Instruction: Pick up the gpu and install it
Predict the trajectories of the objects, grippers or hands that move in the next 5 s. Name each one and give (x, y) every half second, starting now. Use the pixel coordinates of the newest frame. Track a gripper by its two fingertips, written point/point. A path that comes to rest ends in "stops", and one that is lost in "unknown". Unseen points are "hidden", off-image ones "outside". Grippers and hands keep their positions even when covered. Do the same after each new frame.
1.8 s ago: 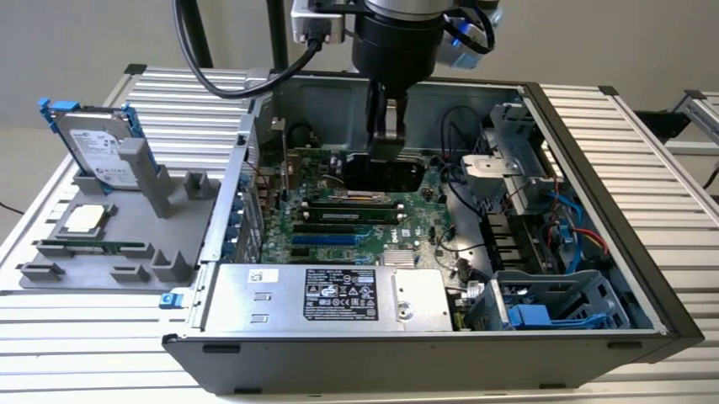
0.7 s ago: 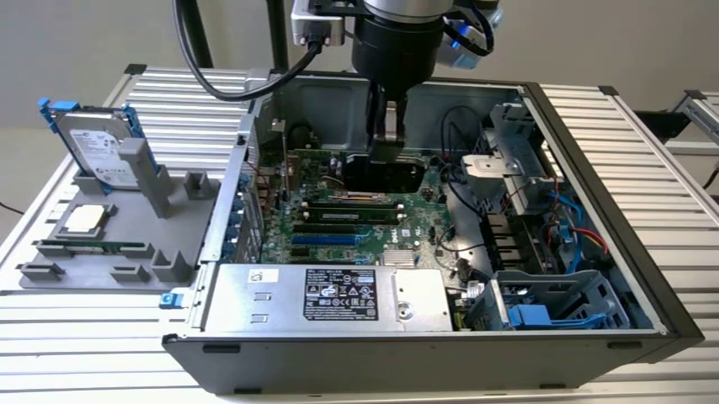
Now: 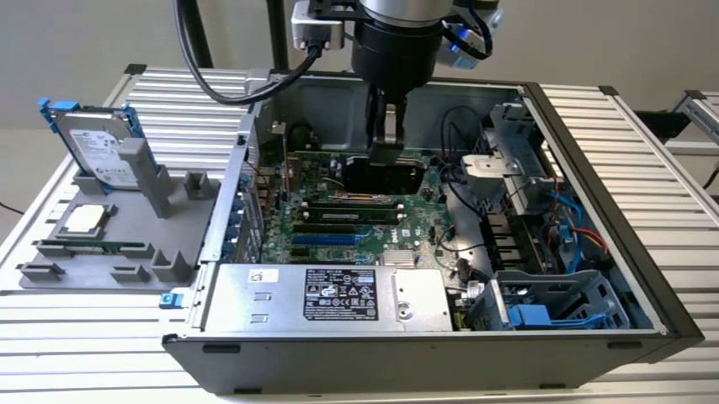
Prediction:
graphics card with black cooler: (357, 173) (356, 174) (356, 175) (356, 175) (356, 178) (356, 181) (354, 184) (351, 187) (349, 190) (347, 193) (345, 195)
gripper: (373, 169)/(373, 169) (373, 172)/(373, 172) (373, 172)/(373, 172) (373, 172)/(373, 172) (373, 173)/(373, 173) (373, 177)/(373, 177) (371, 180)/(371, 180) (368, 183)/(368, 183) (366, 186)/(366, 186) (365, 189)/(365, 189) (364, 193)/(364, 193)

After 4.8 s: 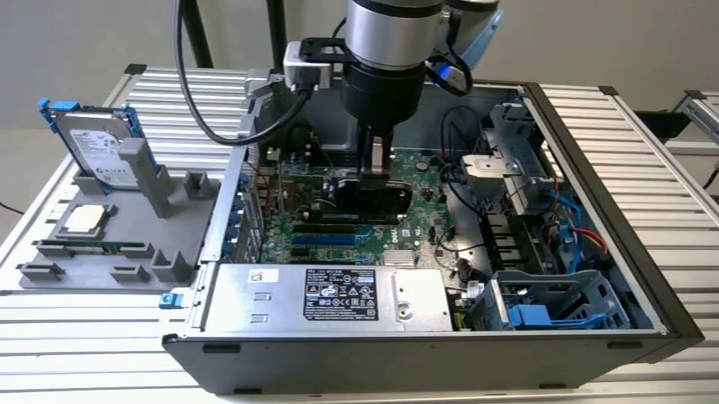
graphics card with black cooler: (346, 194) (343, 197) (341, 200) (338, 204) (335, 206) (333, 209) (330, 212) (329, 215) stops
gripper: (364, 191)/(364, 191) (362, 195)/(362, 195) (359, 197)/(359, 197) (355, 200)/(355, 200) (352, 203)/(352, 203) (350, 207)/(350, 207) (348, 210)/(348, 210) (346, 212)/(346, 212) stops

